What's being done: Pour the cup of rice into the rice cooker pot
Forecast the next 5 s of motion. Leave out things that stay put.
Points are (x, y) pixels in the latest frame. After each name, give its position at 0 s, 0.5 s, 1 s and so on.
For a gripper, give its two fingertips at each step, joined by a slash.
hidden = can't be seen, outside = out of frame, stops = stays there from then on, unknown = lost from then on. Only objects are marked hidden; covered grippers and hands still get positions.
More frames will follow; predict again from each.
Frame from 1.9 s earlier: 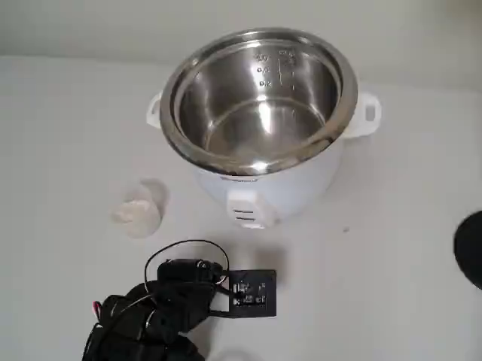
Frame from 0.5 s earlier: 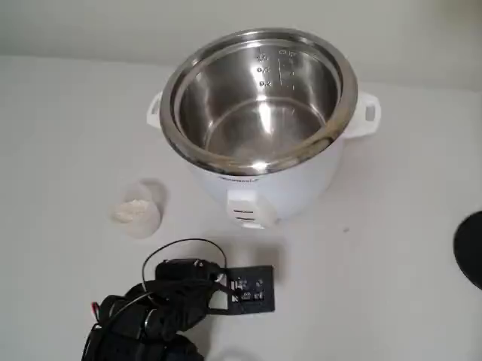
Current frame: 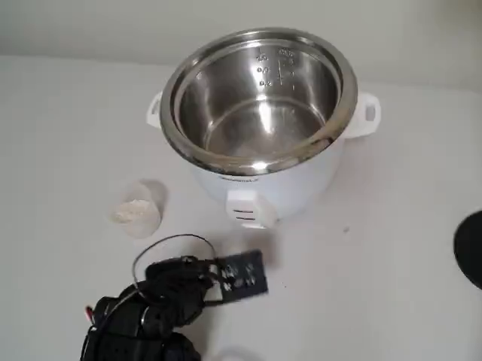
translucent plastic cup: (136, 211) (136, 211) (136, 211) hidden hidden (151, 193) (137, 172) (110, 120) (129, 77) (180, 45) (201, 38)
black robot gripper: (170, 292)/(174, 300) (139, 286)/(151, 286) (113, 258)/(164, 237) (122, 232)/(174, 208) (130, 211)/(174, 191) (135, 202)/(171, 186) (121, 179)/(157, 164) (91, 131)/(136, 115) (107, 77)/(149, 80) (155, 22)/(187, 57) (181, 8)/(203, 53)

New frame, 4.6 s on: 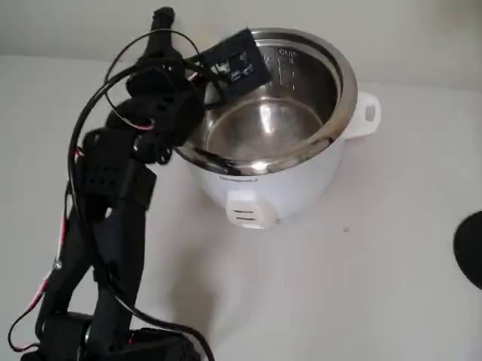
translucent plastic cup: (190, 39) (203, 38) (217, 37) (211, 36) (123, 35) (58, 79) (72, 159) (113, 190) (136, 193) (136, 184) (136, 184)
black robot gripper: (164, 11)/(194, 53) (186, 7)/(205, 53) (207, 3)/(215, 54) (204, 2)/(208, 54) (102, 10)/(128, 50) (29, 66)/(74, 92) (42, 163)/(95, 170) (85, 196)/(140, 187) (115, 200)/(160, 184) (107, 197)/(154, 161) (83, 188)/(135, 146)

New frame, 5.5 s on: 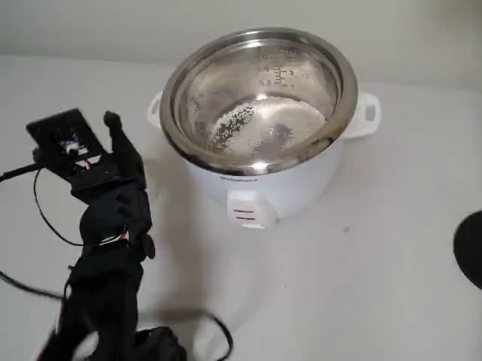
black robot gripper: (38, 153)/(111, 114) (94, 120)/(163, 154) (128, 188)/(170, 213) (161, 257)/(177, 272) (182, 298)/(181, 307) stops

